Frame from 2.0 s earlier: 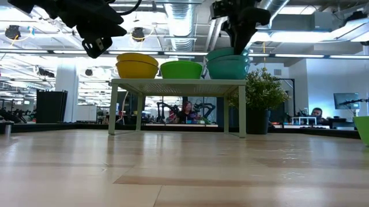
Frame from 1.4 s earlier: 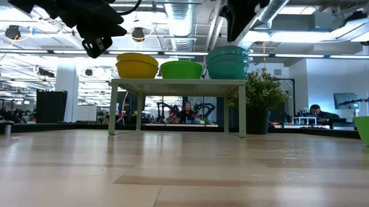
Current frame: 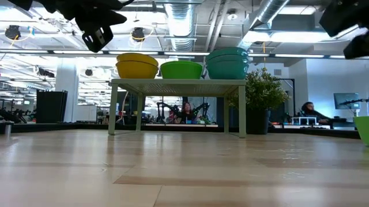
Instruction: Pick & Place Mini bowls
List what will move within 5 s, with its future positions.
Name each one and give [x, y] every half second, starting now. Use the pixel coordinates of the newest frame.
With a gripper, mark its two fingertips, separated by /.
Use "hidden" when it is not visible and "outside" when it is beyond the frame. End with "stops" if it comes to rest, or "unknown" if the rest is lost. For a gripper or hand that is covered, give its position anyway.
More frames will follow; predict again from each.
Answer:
yellow mini bowl: hidden hidden hidden hidden hidden hidden [238, 89] [236, 87] [233, 86] [231, 80] [223, 72]
robot's left gripper: [124, 20]/[121, 10] [125, 19]/[121, 9] [125, 18]/[122, 8] [126, 16]/[123, 5] [126, 16]/[123, 5] [127, 12]/[124, 1] outside outside [202, 38]/[189, 43] [210, 64]/[202, 73] [205, 71]/[204, 72]
robot's right gripper: outside outside outside outside outside outside [275, 91]/[275, 91] [240, 88]/[240, 88] [241, 88]/[241, 88] [240, 83]/[240, 84] [225, 74]/[228, 78]

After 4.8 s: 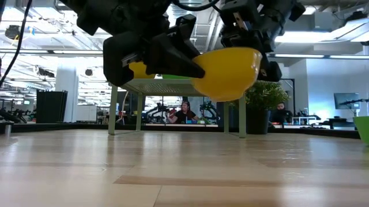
yellow mini bowl: [226, 74] [218, 68] [180, 56] [159, 51] [137, 45] [135, 53] [136, 58] stops
robot's left gripper: [208, 68]/[203, 73] [200, 73]/[199, 74] [165, 54]/[164, 55] outside [129, 38]/[129, 38] [133, 54]/[132, 54] [132, 56]/[132, 56] [133, 56]/[132, 56] [140, 47]/[137, 49] [145, 19]/[142, 18] [139, 22]/[134, 21]
robot's right gripper: [232, 78]/[233, 80] [220, 65]/[223, 72] [233, 54]/[234, 64] [259, 41]/[257, 47] [256, 43]/[255, 49] [252, 47]/[251, 52] [251, 49]/[249, 53] [251, 49]/[249, 53] [250, 48]/[249, 53] [237, 37]/[237, 42] [276, 49]/[275, 55]

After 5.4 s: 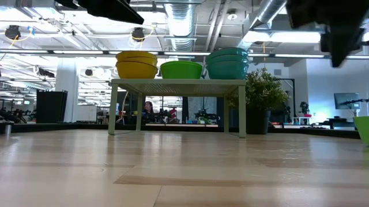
green mini bowl: [367, 131] [365, 129] [363, 128] [347, 117] [275, 68] [203, 20] [196, 35] [189, 50] [184, 61] [183, 66] [182, 67]
robot's left gripper: [142, 21]/[137, 20] [142, 20]/[138, 19] [143, 18]/[139, 17] [143, 17]/[139, 16] [143, 13]/[138, 10] [136, 3]/outside [136, 5]/[129, 0] [136, 5]/[129, 0] [136, 5]/[129, 0] [140, 10]/[135, 6] outside
robot's right gripper: [334, 58]/[333, 65] outside outside outside outside outside [189, 31]/[189, 31] [189, 58]/[189, 58] [191, 57]/[190, 57] [190, 33]/[188, 32] outside

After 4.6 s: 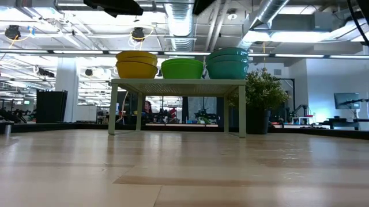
robot's left gripper: [141, 12]/[138, 8] outside outside outside outside outside [83, 6]/[83, 5] [95, 26]/[95, 26] [86, 15]/[86, 15] [91, 35]/[91, 34] [90, 13]/[90, 13]
robot's right gripper: [195, 20]/[194, 19] outside [263, 1]/[261, 4] [273, 23]/[271, 26] [287, 25]/[284, 27] [290, 33]/[287, 36] [287, 36]/[285, 38] stops

